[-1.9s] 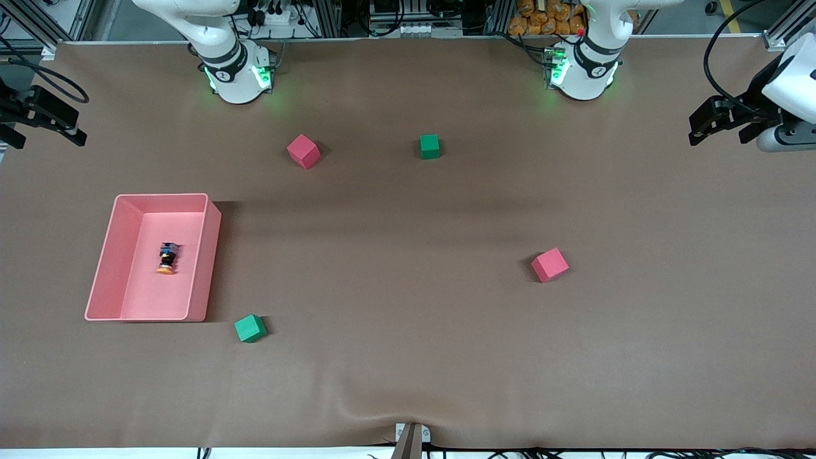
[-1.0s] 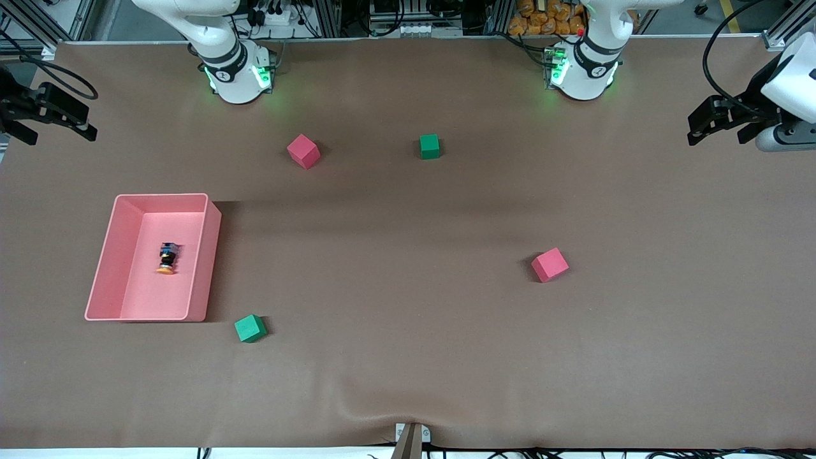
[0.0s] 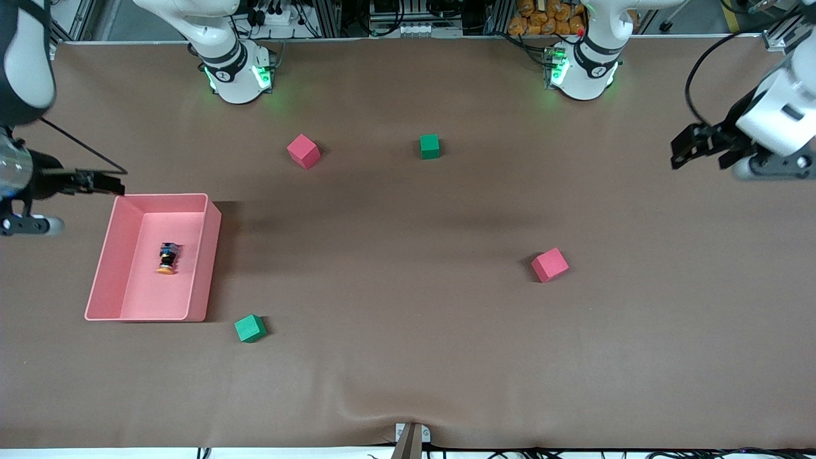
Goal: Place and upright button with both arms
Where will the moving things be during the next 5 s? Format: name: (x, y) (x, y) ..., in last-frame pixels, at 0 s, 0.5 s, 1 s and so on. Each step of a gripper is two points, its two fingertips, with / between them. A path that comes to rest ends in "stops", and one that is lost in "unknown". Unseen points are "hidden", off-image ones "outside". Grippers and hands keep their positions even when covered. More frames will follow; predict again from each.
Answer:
black button with orange cap: (167, 258) (167, 258) (167, 258) (167, 258) (167, 258) (166, 258) (159, 259) (207, 270) (338, 283) hidden hidden
robot's left gripper: (676, 164)/(720, 163) (648, 187)/(690, 188) (641, 187)/(683, 189) (631, 191)/(673, 193) (629, 191)/(671, 193) (624, 191)/(665, 193) (605, 191)/(646, 192) (605, 191)/(645, 192) (604, 191)/(644, 193) (583, 199)/(619, 200) (555, 199)/(588, 202)
robot's right gripper: (75, 188)/(120, 189) (113, 225)/(152, 225) (137, 241)/(170, 241) (147, 249)/(180, 249) (158, 253)/(187, 253) (168, 258)/(179, 258) (155, 255)/(166, 255) (203, 263)/(216, 265) (351, 275)/(364, 277) (418, 247)/(431, 246) (426, 240)/(438, 239)

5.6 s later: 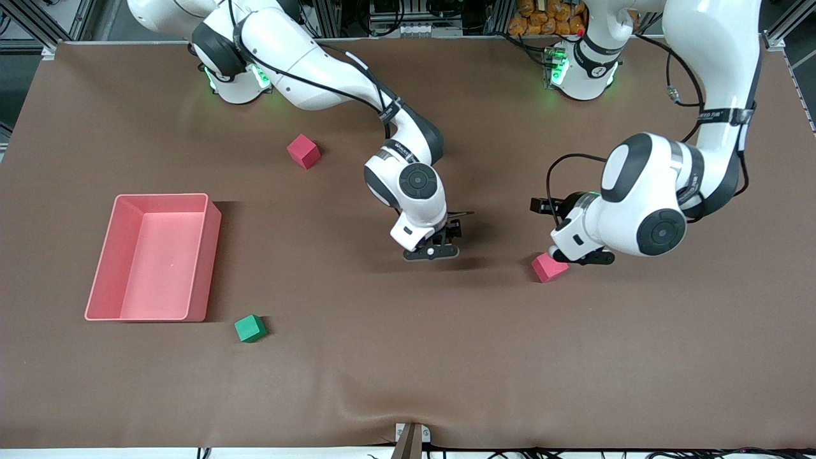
black button with orange cap: hidden hidden hidden hidden hidden hidden hidden hidden hidden (395, 252) (383, 235)
robot's left gripper: (536, 203)/(566, 205) (503, 217)/(532, 218) (445, 235)/(473, 233) (424, 223)/(446, 221) (422, 223)/(444, 221) (421, 230)/(443, 228) (424, 232)/(442, 231) (427, 232)/(438, 231) (400, 247)/(412, 245) (384, 246)/(396, 243) (378, 234)/(390, 231)
robot's right gripper: (419, 242)/(449, 239) (355, 268)/(393, 273) (231, 249)/(271, 263) (108, 208)/(153, 223) (48, 150)/(97, 163) (50, 150)/(99, 159) (46, 153)/(98, 159) (41, 149)/(94, 155) (42, 149)/(94, 155) (45, 146)/(98, 152) (49, 146)/(101, 151)

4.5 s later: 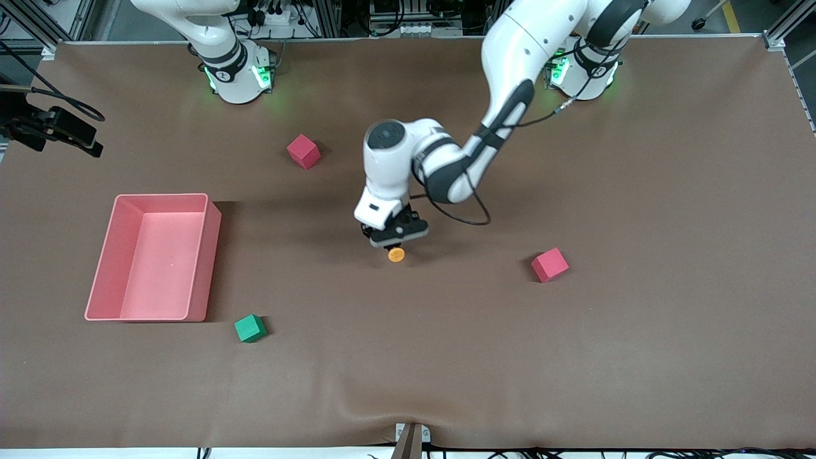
black button with orange cap: (395, 252) (383, 235) (383, 237) (386, 240) stops
robot's left gripper: (384, 245)/(396, 242) (378, 234)/(390, 231) (378, 244)/(390, 242) (387, 250)/(398, 248) (375, 243)/(401, 239) (342, 193)/(375, 186) (344, 152)/(383, 139) (455, 145)/(504, 130) (592, 161)/(648, 152) (669, 143)/(727, 145) (680, 132)/(737, 135)

